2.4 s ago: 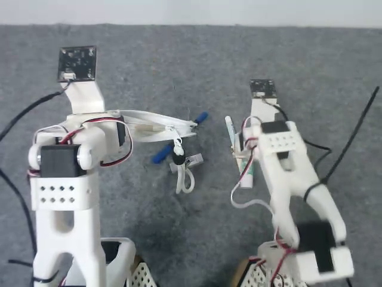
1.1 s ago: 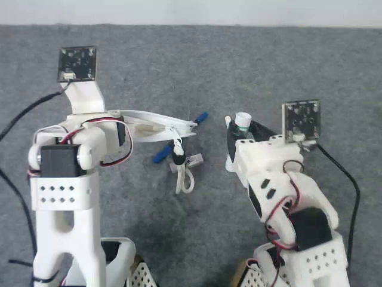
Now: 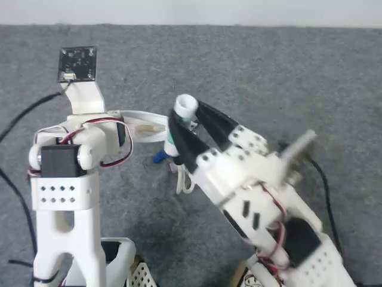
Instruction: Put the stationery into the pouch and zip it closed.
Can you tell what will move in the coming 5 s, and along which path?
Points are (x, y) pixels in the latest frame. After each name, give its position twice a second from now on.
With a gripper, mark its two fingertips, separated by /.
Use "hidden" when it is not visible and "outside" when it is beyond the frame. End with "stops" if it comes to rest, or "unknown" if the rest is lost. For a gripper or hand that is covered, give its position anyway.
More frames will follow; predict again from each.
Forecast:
green and white glue stick: (179, 126) (168, 124) (158, 122) (146, 122) (131, 127) stops
right gripper: (173, 109)/(196, 100) (160, 111)/(181, 101) (147, 113)/(166, 102) (138, 116)/(156, 102) (152, 121)/(173, 100) (185, 124)/(208, 108) (215, 129)/(245, 124) (224, 149)/(253, 141) (220, 150)/(245, 142) (222, 147)/(242, 141) (224, 144)/(238, 140)

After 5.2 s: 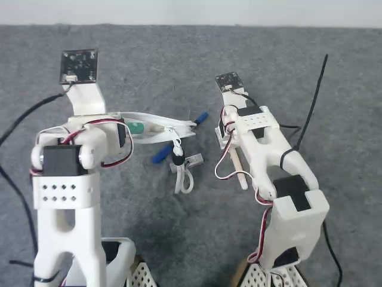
pastel blue and pink pen: (233, 153) (236, 159) (237, 163) (234, 171) (223, 175) (211, 175) (195, 168) (182, 149) (173, 125) (168, 113) (157, 109)
right gripper: (225, 143)/(237, 139) (226, 145)/(236, 142) (227, 148)/(237, 145) (223, 158)/(234, 154) (213, 162)/(223, 156) (200, 161)/(212, 155) (185, 156)/(197, 149) (174, 140)/(188, 132) (167, 118)/(183, 110) (162, 110)/(181, 101) (149, 107)/(167, 99)

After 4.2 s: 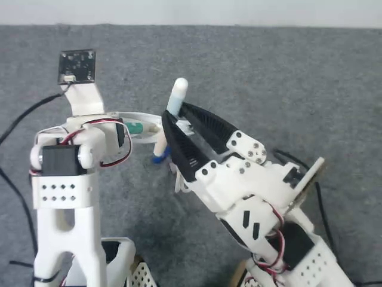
white mesh zipper pouch: (147, 128) (147, 128) (147, 128) (147, 129) (147, 129) (147, 129) (147, 129) (147, 129) (147, 130) (147, 129) (139, 127)
pastel blue and pink pen: (169, 117) (167, 110) (151, 108) (142, 122) (137, 131) (138, 131) (138, 132) (140, 130) (146, 130) (141, 130) hidden
left gripper: (106, 133)/(107, 129) (106, 133)/(107, 129) (106, 133)/(107, 129) (106, 133)/(107, 129) (106, 133)/(107, 129) (106, 133)/(107, 129) (106, 133)/(107, 129) (106, 133)/(107, 129) (106, 133)/(107, 129) (106, 133)/(107, 129) (98, 133)/(99, 129)
right gripper: (164, 111)/(181, 103) (160, 109)/(180, 100) (142, 105)/(158, 97) (144, 114)/(162, 99) (150, 124)/(168, 106) (160, 138)/(177, 122) (157, 136)/(170, 124) (154, 130)/(164, 122) (149, 129)/(158, 122) (151, 133)/(164, 122) (158, 139)/(171, 129)

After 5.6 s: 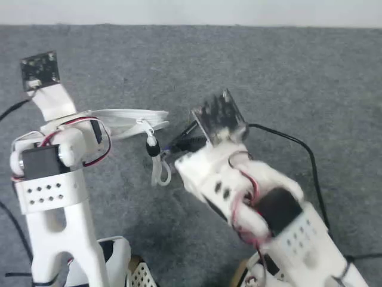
blue and black marker: (180, 138) (180, 138) (180, 138) (183, 138) (187, 138) (190, 142) (193, 149) (199, 149) (201, 151) (199, 159) (185, 162)
small lilac eraser: (186, 163) (186, 163) (186, 163) (187, 164) (188, 164) (191, 166) (196, 170) (199, 171) (198, 171) (198, 171) hidden
right gripper: (167, 149)/(174, 143) (182, 136)/(197, 132) (186, 132)/(205, 129) (188, 130)/(206, 127) (190, 127)/(205, 125) (192, 127)/(204, 125) (195, 127)/(204, 127) (198, 126)/(207, 125) (199, 127)/(209, 126) (197, 133)/(207, 132) (181, 138)/(192, 136)

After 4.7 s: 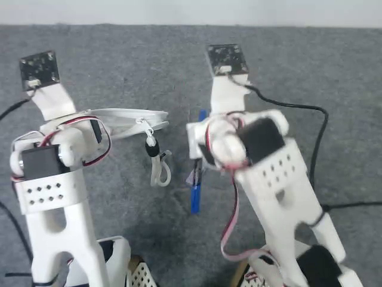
blue and black marker: (199, 161) (178, 152) (155, 131) (137, 105) (136, 90) (132, 103) (120, 124) (115, 130) (117, 129) stops
right gripper: (196, 136)/(206, 135) (174, 129)/(186, 125) (153, 109)/(166, 104) (137, 84)/(151, 79) (134, 72)/(147, 68) (130, 93)/(144, 87) (130, 119)/(142, 109) (144, 130)/(153, 120) (165, 138)/(171, 129) (182, 147)/(188, 140) (186, 163)/(199, 158)

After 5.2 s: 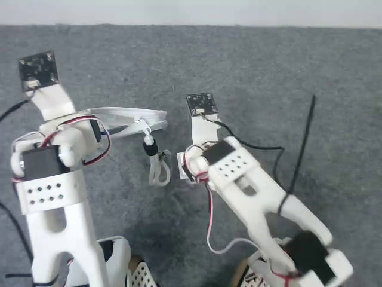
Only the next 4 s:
small lilac eraser: (198, 171) (200, 173) (203, 174) (202, 175) (202, 170) (204, 167) (206, 163) (200, 160) (190, 160)
right gripper: (188, 169)/(203, 165) (190, 170)/(207, 167) (191, 170)/(210, 169) (195, 171)/(209, 170) (196, 168)/(208, 167) (198, 164)/(210, 164) (200, 158)/(213, 157) (194, 156)/(208, 154) (184, 158)/(199, 155)

